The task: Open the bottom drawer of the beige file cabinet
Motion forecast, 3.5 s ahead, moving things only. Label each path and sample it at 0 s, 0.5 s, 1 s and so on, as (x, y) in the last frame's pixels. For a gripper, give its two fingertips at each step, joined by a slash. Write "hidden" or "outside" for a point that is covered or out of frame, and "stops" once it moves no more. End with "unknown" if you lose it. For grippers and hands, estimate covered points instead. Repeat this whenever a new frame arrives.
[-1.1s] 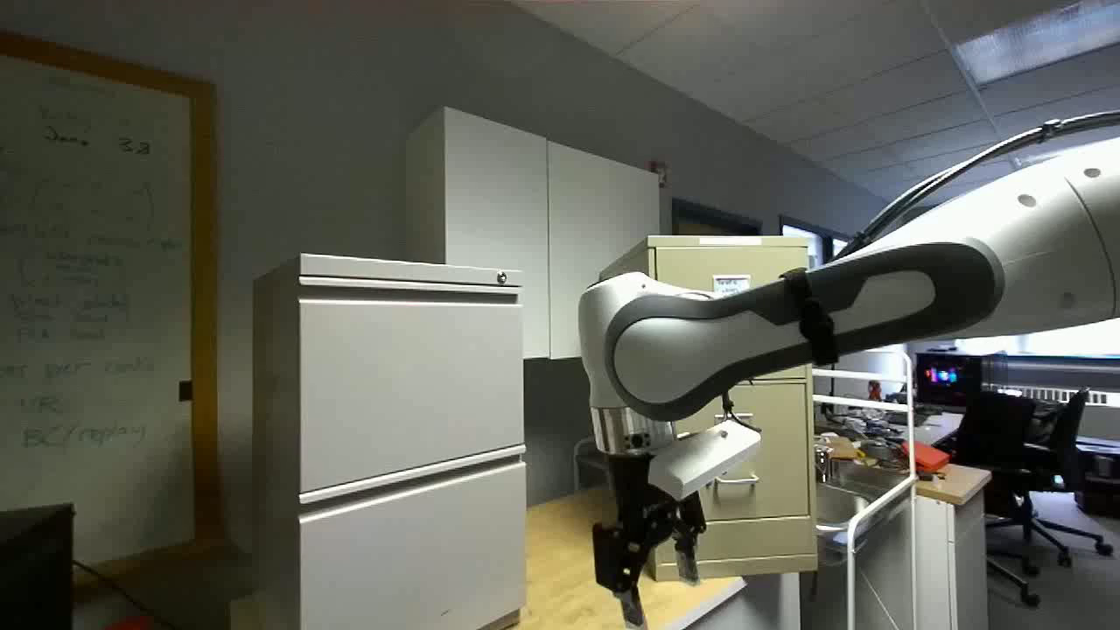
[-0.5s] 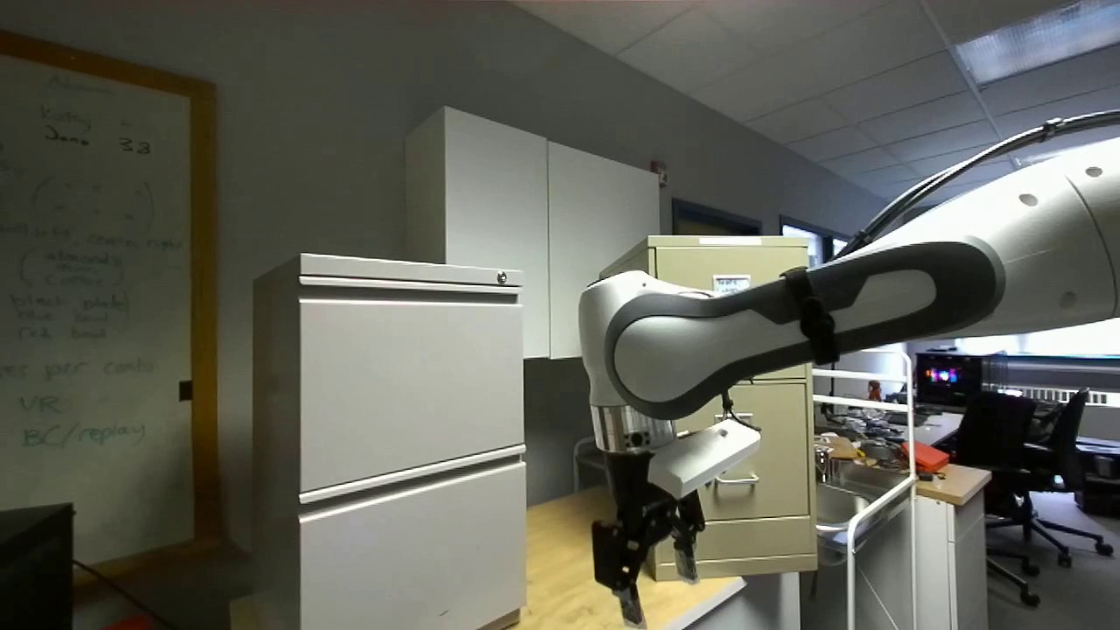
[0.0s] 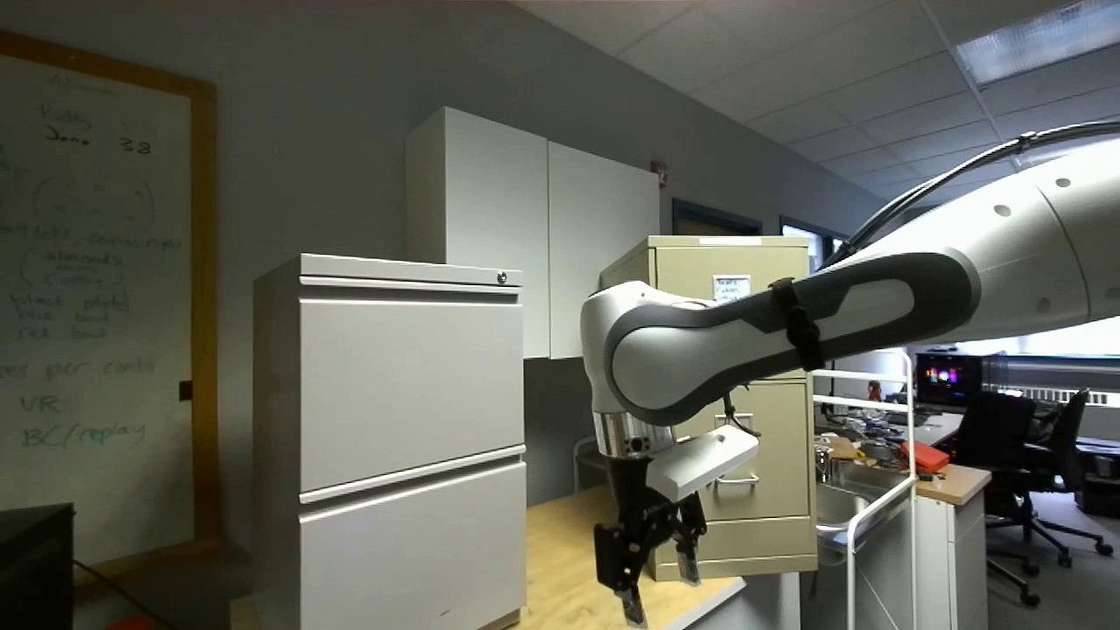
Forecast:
gripper: (688, 574)/(638, 611) (693, 541)/(646, 572) (701, 500)/(667, 535) (720, 459)/(683, 482) (748, 459)/(706, 468) (765, 472)/(722, 468) (765, 483)/(724, 470) (770, 492)/(730, 476)

